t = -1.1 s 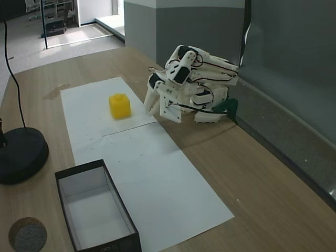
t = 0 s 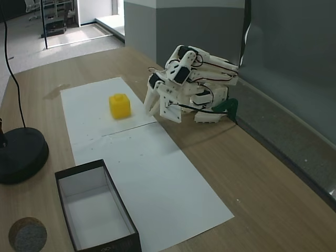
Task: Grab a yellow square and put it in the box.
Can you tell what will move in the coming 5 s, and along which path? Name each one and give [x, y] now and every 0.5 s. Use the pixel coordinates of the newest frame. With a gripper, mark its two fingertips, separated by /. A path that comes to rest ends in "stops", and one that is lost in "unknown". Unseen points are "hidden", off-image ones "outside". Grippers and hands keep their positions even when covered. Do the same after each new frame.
gripper: [148, 116]/[148, 116] [148, 116]/[148, 116] [148, 116]/[148, 116] [148, 116]/[148, 116] [148, 116]/[148, 116] [148, 116]/[148, 116] [148, 116]/[148, 116] [148, 116]/[148, 116] [130, 89]/[120, 77] [134, 85]/[110, 76] [134, 97]/[109, 98]

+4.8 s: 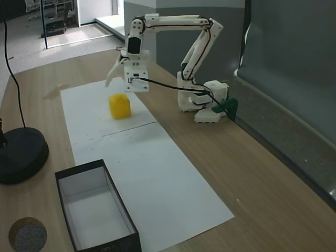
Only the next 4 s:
yellow block: [120, 106] [120, 106] [108, 105] [102, 87] [98, 99] [92, 140] [87, 181] [95, 206] [97, 211]
gripper: [134, 91]/[108, 90] [132, 103]/[107, 106] [124, 111]/[112, 112] [102, 85]/[87, 77] [90, 151]/[72, 147] [92, 180]/[74, 180] [95, 179]/[73, 180] [99, 137]/[95, 137] [125, 7]/[125, 7]

